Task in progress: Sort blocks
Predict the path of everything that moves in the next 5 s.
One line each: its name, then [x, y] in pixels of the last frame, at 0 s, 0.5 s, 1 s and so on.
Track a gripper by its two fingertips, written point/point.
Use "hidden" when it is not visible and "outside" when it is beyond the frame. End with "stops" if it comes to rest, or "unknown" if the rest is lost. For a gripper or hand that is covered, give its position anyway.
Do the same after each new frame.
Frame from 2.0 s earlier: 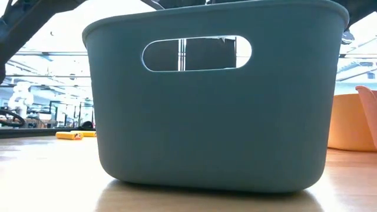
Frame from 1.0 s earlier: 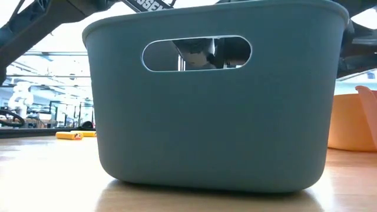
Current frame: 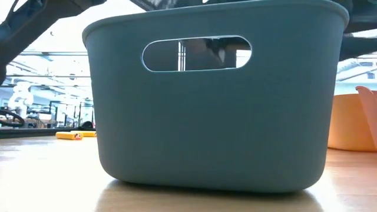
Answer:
left gripper: [236, 74]/[244, 74] [242, 65]/[251, 65] [201, 93]/[214, 93] [174, 115]/[191, 115] [178, 122]/[194, 122] [183, 128]/[196, 128] [185, 128]/[196, 128] [183, 116]/[193, 116] [161, 83]/[170, 83] [145, 77]/[154, 77] [132, 69]/[141, 69]
right gripper: [209, 68]/[221, 68] [257, 44]/[266, 44] [259, 41]/[268, 41] [259, 41]/[268, 41] [259, 41]/[268, 41] [259, 41]/[268, 41] [259, 41]/[268, 41] [259, 41]/[268, 41] [241, 56]/[247, 59] [233, 93]/[246, 93] [235, 126]/[250, 126]

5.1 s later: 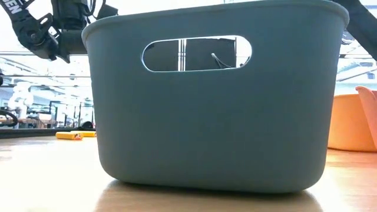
left gripper: [130, 68]/[138, 68] [130, 68]/[138, 68] [130, 68]/[138, 68] [141, 61]/[149, 61] [178, 44]/[184, 47] [198, 41]/[204, 44] [203, 39]/[206, 41] [203, 39]/[206, 41] [204, 37]/[207, 39] [209, 26]/[215, 26] [247, 21]/[253, 21]
right gripper: [236, 132]/[250, 132] [236, 134]/[244, 134] [230, 94]/[239, 94] [214, 50]/[221, 54] [190, 46]/[194, 48] [186, 45]/[190, 48] [188, 41]/[193, 44] [192, 41]/[198, 44] [195, 41]/[201, 44] [204, 42]/[209, 42] [259, 32]/[268, 32]

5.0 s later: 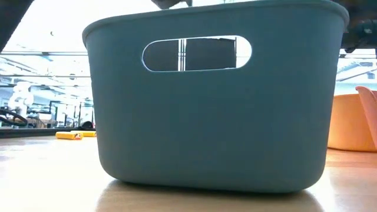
grey-green plastic basket: [214, 97] [214, 97] [214, 97] [214, 97] [214, 97] [214, 96] [216, 96] [221, 95] stops
red block: hidden hidden hidden hidden hidden hidden hidden hidden [227, 49] [252, 53] [373, 74]
left gripper: [247, 21]/[253, 21] [261, 35]/[269, 35] [274, 50]/[285, 50] [253, 44]/[266, 44] [197, 98]/[214, 98] [170, 126]/[188, 126] [168, 135]/[186, 135] [175, 116]/[186, 116] [224, 54]/[224, 53] [242, 40]/[239, 38] [221, 33]/[224, 33]
right gripper: [259, 32]/[268, 32] [267, 44]/[276, 44] [275, 56]/[284, 56] [251, 47]/[260, 47] [215, 87]/[228, 87] [203, 121]/[220, 121] [203, 135]/[215, 135] [208, 116]/[217, 116] [261, 65]/[270, 65] [285, 50]/[294, 50] [300, 53]/[309, 53]

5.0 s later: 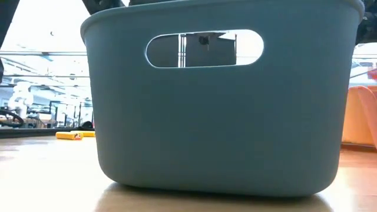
orange plastic basket: [359, 116] [358, 126] stops
pink plastic basket: [371, 115] [371, 115] [371, 115] [371, 115] [371, 115] [371, 115] [373, 111] [375, 105] stops
left gripper: [221, 32]/[224, 32] [226, 35]/[229, 35] [213, 30]/[217, 30] [194, 26]/[200, 26] [188, 26]/[194, 26] [188, 26]/[194, 26] [188, 26]/[194, 26] [188, 26]/[194, 26] [186, 28]/[192, 28] [169, 38]/[175, 38] [165, 41]/[171, 41]
right gripper: [300, 53]/[309, 53] [300, 53]/[309, 53] [306, 63]/[316, 63] [328, 93]/[341, 93] [351, 116]/[365, 116] [360, 120]/[372, 120] [362, 124]/[375, 123] [362, 128]/[376, 126] [361, 127]/[375, 124] [350, 129]/[365, 128] [348, 130]/[361, 130]

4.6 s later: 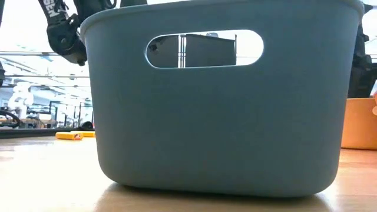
right gripper: [348, 130]/[362, 130] [348, 130]/[361, 130] [348, 130]/[360, 130] [348, 118]/[359, 118] [350, 65]/[361, 64] [359, 42]/[370, 40] outside outside outside outside outside

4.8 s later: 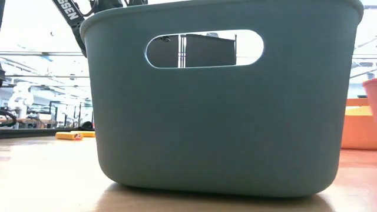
right gripper: outside outside outside outside [362, 97]/[374, 97] [361, 99]/[372, 95] [357, 105]/[371, 97] [357, 106]/[371, 98] [358, 106]/[371, 98] outside outside

